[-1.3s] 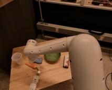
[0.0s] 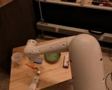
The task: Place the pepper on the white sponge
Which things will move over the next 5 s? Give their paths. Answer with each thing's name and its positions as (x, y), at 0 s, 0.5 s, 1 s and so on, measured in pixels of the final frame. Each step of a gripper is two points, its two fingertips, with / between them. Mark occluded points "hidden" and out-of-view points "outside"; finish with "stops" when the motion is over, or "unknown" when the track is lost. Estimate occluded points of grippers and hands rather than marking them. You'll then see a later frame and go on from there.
orange toy pepper: (32, 66) (32, 66) (32, 66) (32, 66) (32, 66) (32, 66) (32, 66) (32, 66) (32, 65) (34, 63) (36, 61)
robot's right gripper: (38, 56)/(31, 64) (38, 56)/(31, 64) (35, 57)/(29, 65) (34, 58)/(28, 67) (36, 61)/(30, 70) (36, 62)/(31, 70) (36, 63)/(30, 71) (35, 65)/(32, 69) (34, 65)/(32, 67) (36, 60)/(34, 63) (38, 60)/(36, 63)

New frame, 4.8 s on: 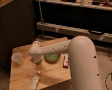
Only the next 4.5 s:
robot's right gripper: (37, 60)/(35, 62) (39, 60)/(37, 62) (38, 60)/(36, 63) (38, 60)/(36, 63) (38, 60)/(36, 63) (38, 60)/(36, 62) (40, 58)/(35, 63) (42, 56)/(34, 65) (42, 57)/(34, 65) (42, 56)/(34, 64)

